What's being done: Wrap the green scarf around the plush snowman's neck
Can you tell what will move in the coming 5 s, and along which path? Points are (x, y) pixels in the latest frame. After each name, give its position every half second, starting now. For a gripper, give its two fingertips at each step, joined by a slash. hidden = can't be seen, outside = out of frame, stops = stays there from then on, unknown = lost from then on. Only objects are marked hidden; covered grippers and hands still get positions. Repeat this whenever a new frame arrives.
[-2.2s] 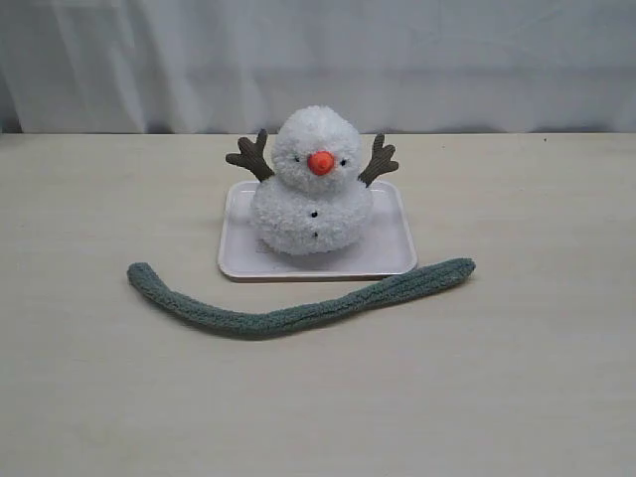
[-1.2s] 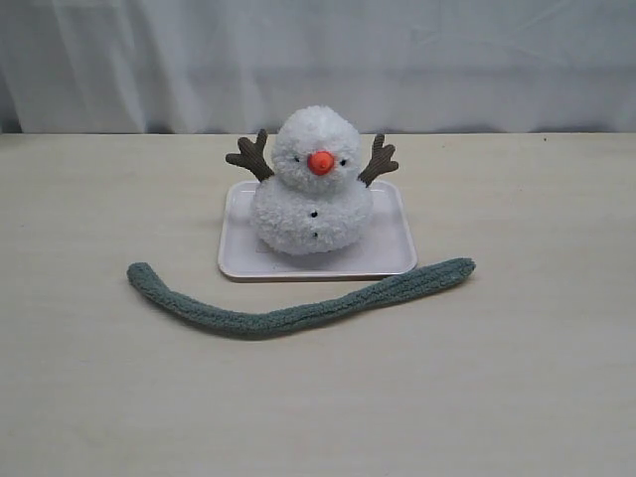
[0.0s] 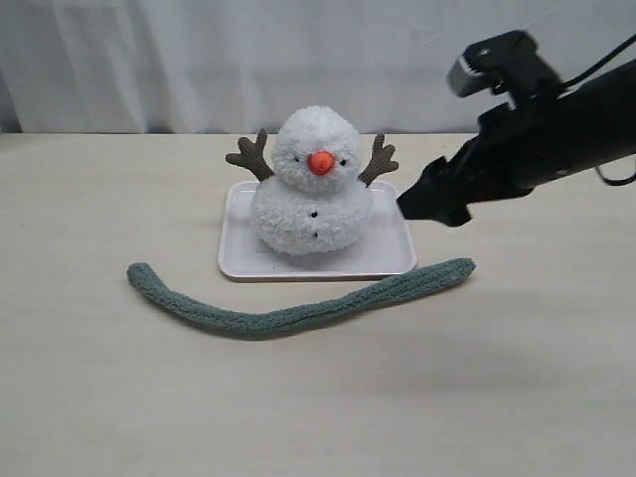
green scarf: (300, 302) (300, 302) (300, 299) (299, 295) (298, 280) (299, 220) (300, 159) (300, 147) (302, 159) (312, 167) (318, 169)
robot's right gripper: (405, 205)/(460, 173) (322, 295)/(348, 231) (313, 335)/(321, 266) (318, 318)/(320, 298) (314, 258)/(314, 253) (279, 52)/(282, 48) (300, 67)/(302, 63) (301, 68)/(303, 64) (321, 95)/(328, 87) (327, 108)/(358, 86) (365, 122)/(399, 106)

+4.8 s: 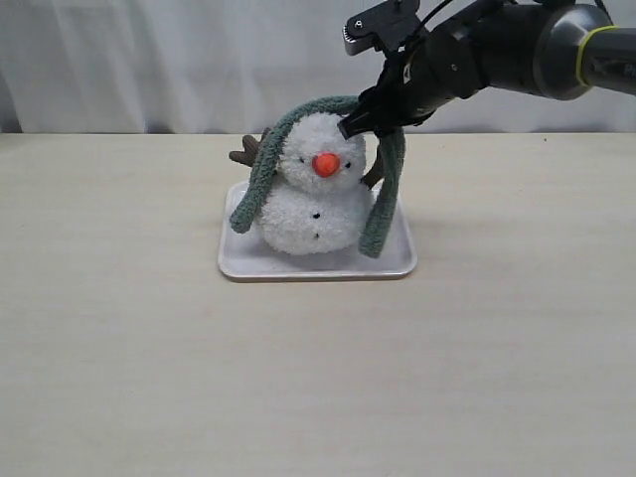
robot's right gripper: (367, 123)/(400, 105) (357, 121)/(392, 108) (344, 115)/(381, 106) (354, 118)/(390, 108) (350, 153)/(402, 139) (348, 159)/(392, 143) (352, 132)/(361, 129) (332, 119)/(352, 108) (335, 101)/(338, 100) (338, 120)/(359, 111) (413, 159)/(438, 152)

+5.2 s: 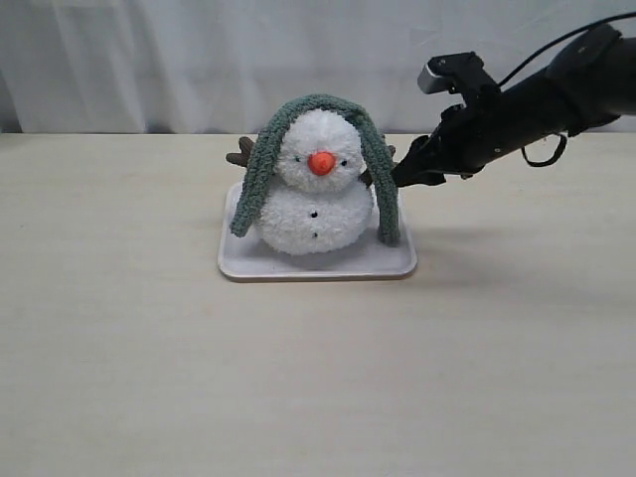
green scarf: (315, 166) (314, 164) (312, 161) (311, 170) (308, 174) (309, 174) (311, 173) (312, 177) (314, 183) stops
robot's right gripper: (394, 181)/(420, 171) (374, 207)/(388, 198) (362, 180)/(365, 180) (359, 213)/(362, 213) (332, 225)/(361, 228) (353, 236)/(387, 239) (365, 92)/(368, 92) (317, 92)/(320, 92) (309, 111)/(312, 111) (307, 123)/(310, 122) (272, 93)/(302, 84)

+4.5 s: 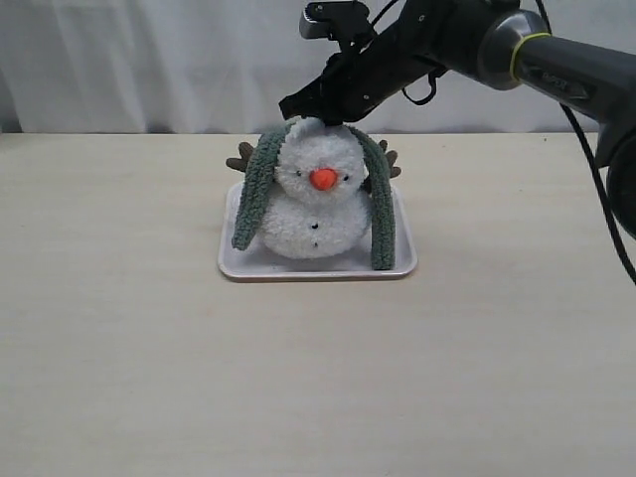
robot's right gripper: (307, 123)/(310, 122) (272, 93)/(302, 84) (246, 107)/(252, 104) (266, 146)/(269, 144) (272, 170)/(275, 168) (250, 158)/(253, 156) (306, 61)/(336, 53) (294, 86)/(297, 85) (296, 138)/(299, 137) (283, 124)/(286, 123) (293, 38)/(327, 31)

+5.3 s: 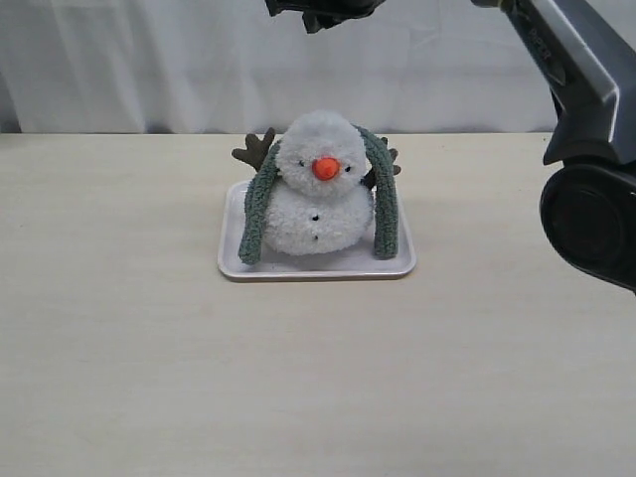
green scarf: (319, 192) (319, 192) (319, 192) (319, 192) (319, 192) (319, 192) (316, 197) (310, 203) stops
robot's right gripper: (306, 28)/(322, 25) (367, 25)/(370, 23) (436, 5)/(440, 3) (494, 15)/(498, 14) (392, 188)/(432, 181) (378, 233)/(404, 219) (368, 225)/(371, 223) (366, 249)/(369, 248) (346, 242)/(357, 235) (347, 225)/(382, 205) (342, 233)/(376, 211)

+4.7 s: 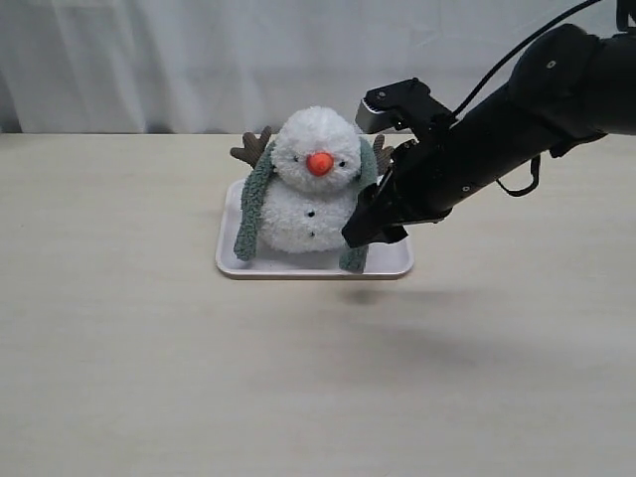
robot's right gripper: (347, 239)/(382, 218) (357, 170)/(389, 154) (397, 176)/(400, 174) (379, 161)/(381, 161) (354, 170)/(357, 170) (356, 154)/(359, 153) (360, 164)/(362, 163) (352, 174)/(355, 174) (409, 111)/(412, 110) (512, 37)/(516, 36) outside

